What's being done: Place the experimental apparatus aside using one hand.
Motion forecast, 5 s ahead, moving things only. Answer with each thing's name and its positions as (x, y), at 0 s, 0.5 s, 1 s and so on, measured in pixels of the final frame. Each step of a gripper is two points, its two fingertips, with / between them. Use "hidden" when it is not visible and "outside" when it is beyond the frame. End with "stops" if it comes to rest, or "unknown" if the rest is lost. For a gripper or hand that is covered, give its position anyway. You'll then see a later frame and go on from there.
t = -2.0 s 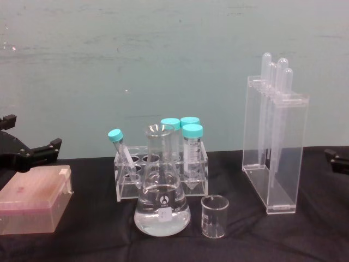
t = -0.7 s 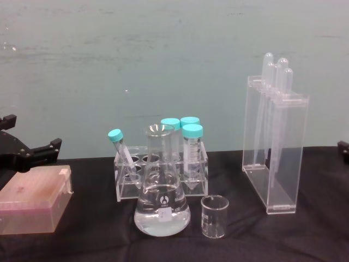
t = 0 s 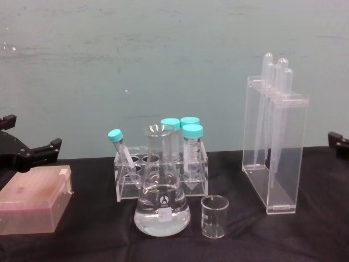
robot's right gripper: (333, 139)/outside (311, 133)/outside (299, 121)/(346, 104) (285, 112)/(334, 99) (278, 103)/(327, 93) (271, 98)/(320, 88) (267, 96)/(315, 87) (262, 94)/(309, 85) (258, 96)/(304, 87) (256, 97)/(302, 88) (255, 96)/(302, 88)

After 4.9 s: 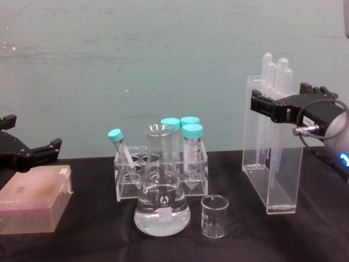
clear acrylic rack with pipettes: (274, 139) (274, 139) (274, 139) (274, 138) (273, 138) (273, 138) (272, 138) (269, 138) (267, 138) stops
robot's right gripper: (256, 96)/(302, 88) (255, 96)/(301, 88) (254, 96)/(300, 89) (253, 96)/(299, 88) (251, 95)/(297, 86) (251, 95)/(297, 86) (251, 95)/(297, 86) (259, 93)/(289, 87) (260, 93)/(287, 87) stops

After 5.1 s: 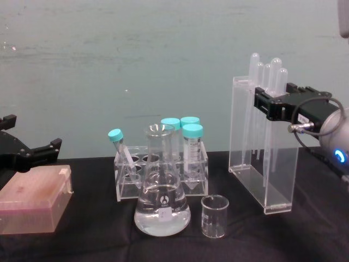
clear acrylic rack with pipettes: (265, 139) (274, 137) (283, 135) (294, 133) (308, 129) (321, 127) (334, 125) (344, 123) (348, 123) stops
robot's right gripper: (260, 93)/(287, 89) (267, 90)/(295, 85) (275, 85)/(303, 80) (286, 81)/(314, 77) (300, 79)/(329, 74) (316, 76)/(345, 72) (332, 74)/outside (347, 74)/outside outside outside outside

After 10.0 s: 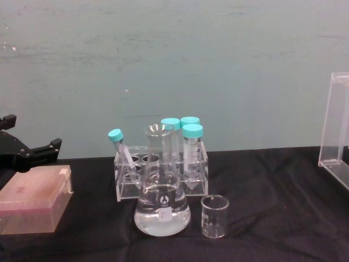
robot's right gripper: outside outside (348, 49)/outside (310, 57)/outside (272, 92)/(306, 70) (249, 126)/(276, 104) (232, 154)/(255, 128) (220, 174)/(240, 147) (210, 187)/(227, 157) (205, 198)/(220, 166) (201, 204)/(214, 171)

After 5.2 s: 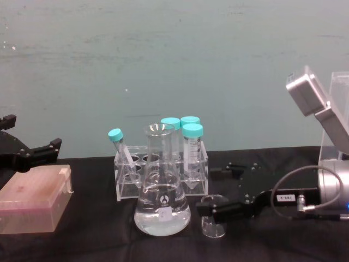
small glass beaker: (214, 216) (214, 216) (214, 216) (214, 216) (214, 216) (214, 216) (214, 216) (214, 216) (215, 215) (215, 213) (216, 208)
robot's right gripper: (199, 207)/(212, 173) (196, 213)/(208, 179) (195, 211)/(208, 179) (195, 217)/(208, 184) (197, 222)/(209, 189) (198, 220)/(210, 188) (198, 220)/(210, 188) (198, 220)/(210, 189) (199, 213)/(207, 194) (200, 212)/(207, 195) (201, 207)/(208, 191)

